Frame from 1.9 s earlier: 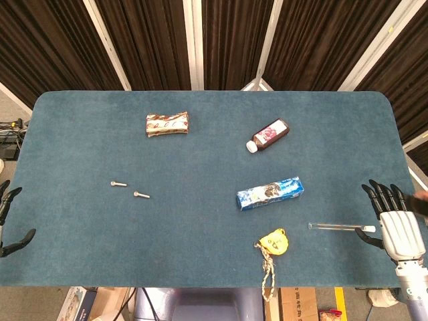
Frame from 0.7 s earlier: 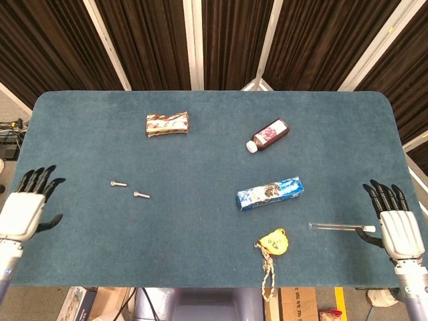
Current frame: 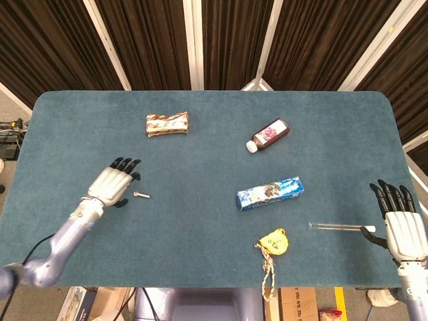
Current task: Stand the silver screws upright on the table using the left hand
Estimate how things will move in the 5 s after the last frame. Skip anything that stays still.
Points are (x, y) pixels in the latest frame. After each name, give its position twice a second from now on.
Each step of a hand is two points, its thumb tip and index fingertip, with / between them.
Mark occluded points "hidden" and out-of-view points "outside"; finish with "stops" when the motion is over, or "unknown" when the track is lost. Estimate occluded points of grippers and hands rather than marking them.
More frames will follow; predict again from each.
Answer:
silver screw: (141, 195) (141, 195) (141, 195) hidden hidden hidden hidden (147, 195) (154, 197) (155, 199) (153, 201)
left robot hand: (127, 200)/(139, 179) (142, 201)/(149, 186) (147, 201)/(152, 191) (146, 199)/(150, 193) (146, 198)/(148, 193) (145, 198)/(148, 192) (146, 197)/(149, 191) (149, 198)/(150, 192) (155, 199)/(154, 194) (155, 202)/(155, 197) (153, 204)/(154, 198)

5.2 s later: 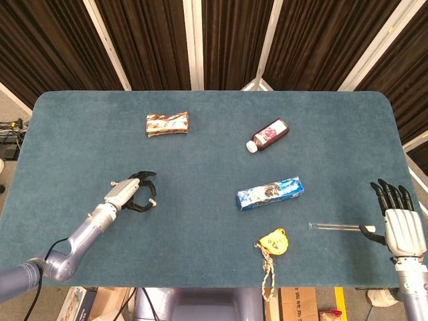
silver screw: (118, 184) (118, 184) (118, 184) (118, 184) (118, 184) (118, 184) (118, 184) (119, 184) (120, 184) (137, 183) (141, 184)
left robot hand: (152, 204)/(154, 198) (143, 196)/(147, 184) (125, 187)/(130, 174) (106, 186)/(109, 174) (119, 186)/(122, 175) (123, 187)/(126, 178) (124, 187)/(126, 181) (124, 187)/(125, 182) (125, 188)/(127, 183) (137, 186)/(137, 181) (141, 186)/(140, 181)

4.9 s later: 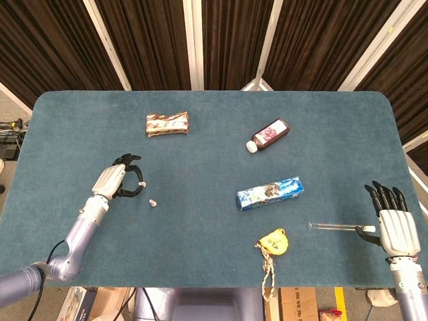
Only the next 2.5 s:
left robot hand: (142, 187)/(141, 181) (136, 185)/(135, 179) (136, 189)/(136, 183) (135, 188)/(136, 177) (115, 188)/(116, 165) (84, 186)/(82, 159)

